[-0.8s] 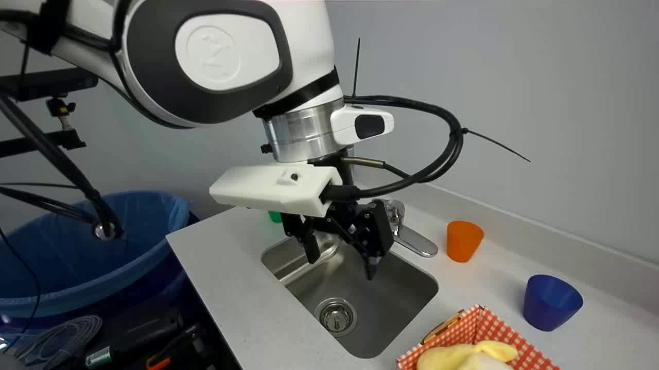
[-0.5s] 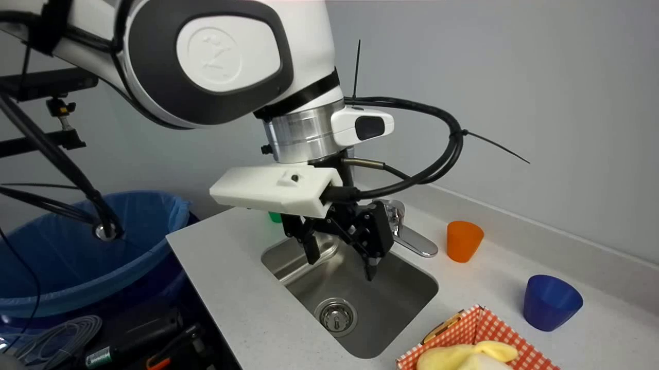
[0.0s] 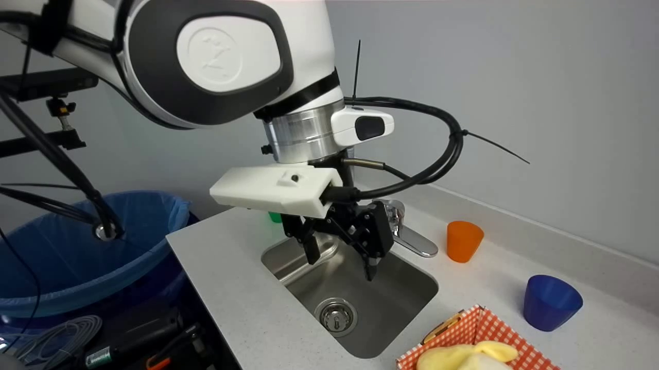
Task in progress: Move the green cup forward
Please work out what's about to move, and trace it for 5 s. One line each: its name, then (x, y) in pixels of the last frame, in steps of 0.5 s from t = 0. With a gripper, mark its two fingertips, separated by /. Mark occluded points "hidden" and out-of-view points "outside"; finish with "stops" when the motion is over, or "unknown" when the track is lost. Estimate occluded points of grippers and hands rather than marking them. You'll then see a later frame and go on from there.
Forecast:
gripper: (371, 276)/(317, 262) (363, 271)/(313, 255) (372, 247)/(325, 232) (368, 221)/(326, 212) (362, 217)/(323, 211) (363, 217)/(323, 211) (359, 211)/(321, 205) (334, 202)/(303, 193) (315, 196)/(287, 189) (311, 202)/(283, 195) (310, 203)/(282, 197)

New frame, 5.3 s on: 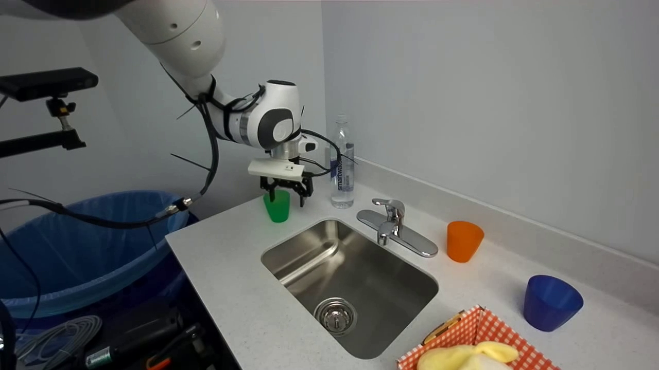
green plastic cup: (277, 206) (276, 201) (276, 197) (258, 208) (249, 221) (241, 230) (228, 240) (219, 245) stops
gripper: (302, 205)/(274, 201) (293, 208)/(279, 206) (289, 204)/(288, 204) (272, 213)/(270, 213) (267, 227)/(265, 227) (258, 237)/(256, 237) (246, 245)/(244, 245) (248, 242)/(228, 244) (258, 232)/(223, 236) (260, 213)/(226, 218) unknown

